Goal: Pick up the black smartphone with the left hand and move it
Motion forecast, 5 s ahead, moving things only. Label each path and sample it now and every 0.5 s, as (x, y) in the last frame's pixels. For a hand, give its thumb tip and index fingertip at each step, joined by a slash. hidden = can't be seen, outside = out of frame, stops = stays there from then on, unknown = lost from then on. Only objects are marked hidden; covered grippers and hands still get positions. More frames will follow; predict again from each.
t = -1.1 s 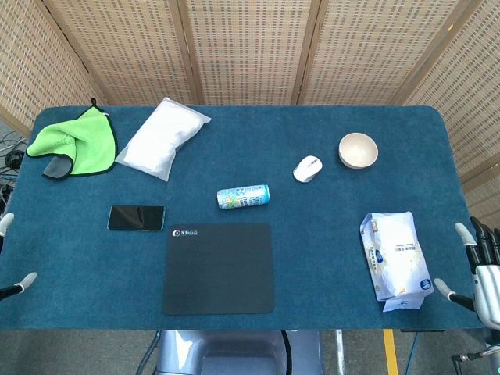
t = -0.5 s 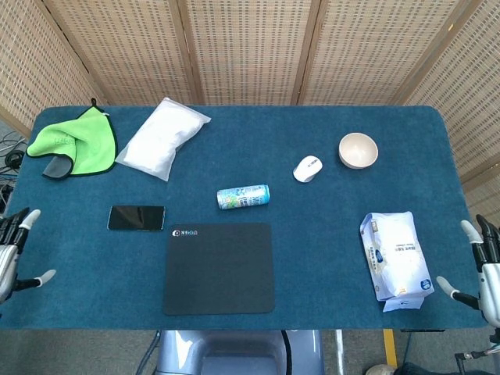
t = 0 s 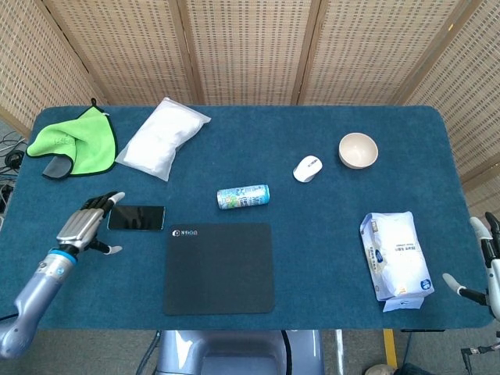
black smartphone with light blue back: (136, 218) (136, 218) (136, 218) (136, 218) (135, 217) (143, 214) (170, 213) (192, 211) (193, 208) (176, 214) (155, 226)
left robot hand: (120, 248)/(123, 194) (150, 235)/(154, 195) (161, 232)/(164, 200) (162, 232)/(164, 202) (160, 231)/(161, 203) (166, 229)/(167, 200) (190, 228)/(192, 197) (205, 224)/(207, 193) (198, 221)/(199, 190) (164, 227)/(159, 188) (120, 238)/(103, 185)
right robot hand: (445, 275)/(472, 219) (448, 273)/(477, 217) (449, 271)/(479, 216) (449, 271)/(480, 216) (449, 271)/(480, 216) (450, 271)/(480, 216) (451, 271)/(483, 216) (452, 271)/(484, 216) (452, 271)/(483, 216) (449, 272)/(480, 216) (446, 272)/(477, 217)

